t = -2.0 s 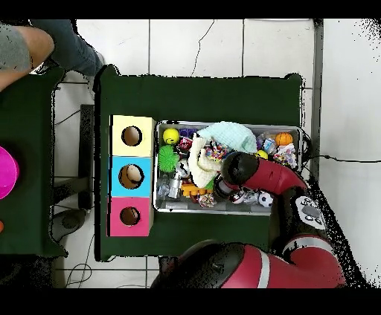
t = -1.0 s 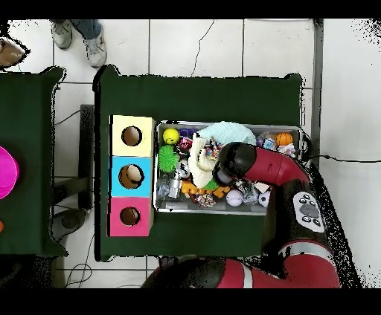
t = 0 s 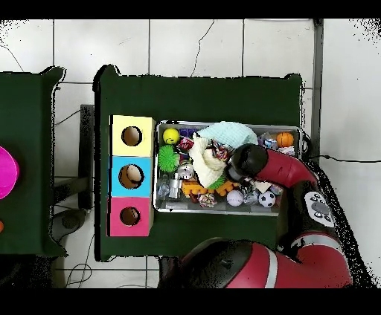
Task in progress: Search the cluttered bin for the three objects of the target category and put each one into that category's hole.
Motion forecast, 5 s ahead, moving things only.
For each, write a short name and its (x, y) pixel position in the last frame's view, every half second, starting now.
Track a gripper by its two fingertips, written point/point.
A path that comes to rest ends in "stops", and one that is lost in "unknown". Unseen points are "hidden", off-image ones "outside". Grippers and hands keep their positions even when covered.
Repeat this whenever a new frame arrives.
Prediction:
gripper: (235, 167)/(243, 174) (237, 166)/(244, 174) (239, 166)/(246, 174) (239, 167)/(247, 174) (238, 168)/(247, 174) (238, 168)/(246, 174) (238, 170)/(247, 176) (245, 178)/(255, 184) (261, 175)/(271, 182) (268, 168)/(277, 175) (271, 163)/(279, 170)

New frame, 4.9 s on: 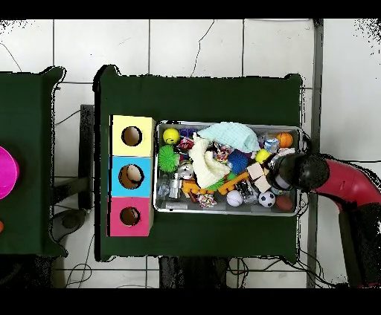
gripper: (270, 164)/(279, 171) (274, 160)/(283, 167) (278, 156)/(287, 164) (282, 153)/(291, 160) (282, 152)/(290, 159) (276, 149)/(285, 155) (274, 147)/(283, 153) (273, 147)/(283, 153) (272, 146)/(282, 152) stops

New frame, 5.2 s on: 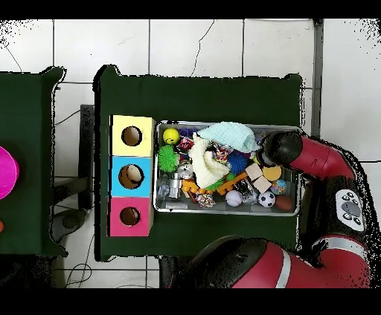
gripper: (272, 146)/(279, 154) (271, 146)/(278, 154) (270, 146)/(278, 154) (272, 147)/(278, 153) (277, 149)/(278, 149) (276, 149)/(276, 149) (273, 150)/(273, 150) (260, 154)/(260, 154) (253, 155)/(253, 155) (249, 153)/(253, 158) (247, 152)/(255, 160)

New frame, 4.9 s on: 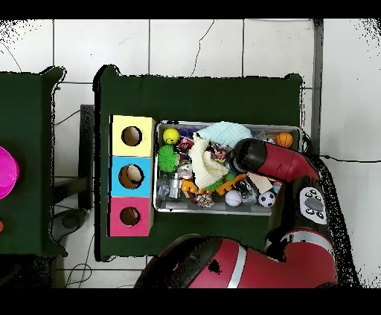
multicoloured crinkle ball: hidden hidden hidden hidden (274, 156) (276, 156) (279, 155) hidden hidden (282, 158) (277, 158)
gripper: (247, 152)/(255, 160) (249, 152)/(257, 160) (255, 155)/(263, 163) (264, 157)/(271, 166) (274, 162)/(281, 171) (277, 164)/(284, 173) (280, 156)/(287, 164) (282, 149)/(290, 157) (281, 148)/(288, 156) (278, 147)/(286, 154) (274, 146)/(281, 153)

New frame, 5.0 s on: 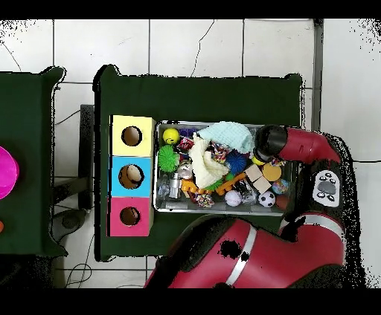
multicoloured crinkle ball: (277, 158) (273, 156) (273, 156) (273, 156) (275, 160) (282, 171) (291, 180) (286, 178) (276, 171) (274, 169) (274, 169)
gripper: (274, 146)/(281, 153) (269, 144)/(275, 152) (269, 143)/(274, 152) (269, 143)/(274, 152) (271, 147)/(276, 157) (284, 159)/(288, 169) (293, 168)/(298, 178) (284, 166)/(289, 176) (271, 161)/(277, 171) (271, 163)/(272, 164) (272, 163)/(272, 163)

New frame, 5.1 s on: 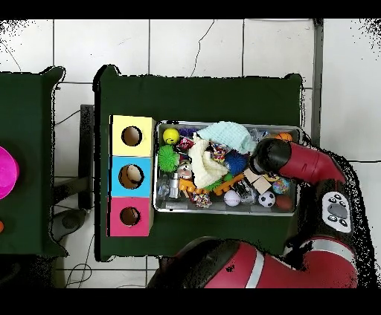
shiny red toy: hidden (248, 157) (248, 157) (248, 157) (248, 157) (248, 157) hidden hidden hidden (308, 166) (309, 173)
multicoloured crinkle ball: (274, 169) (279, 170) hidden hidden hidden hidden hidden hidden hidden (285, 165) (285, 165)
gripper: (273, 163)/(273, 164) (282, 165)/(282, 166) (294, 159)/(297, 166) (301, 159)/(306, 170) (296, 157)/(301, 168) (279, 154)/(285, 165) (263, 159)/(269, 168) (250, 155)/(256, 164) (260, 156)/(268, 165) (317, 163)/(329, 169) (321, 173)/(334, 176)

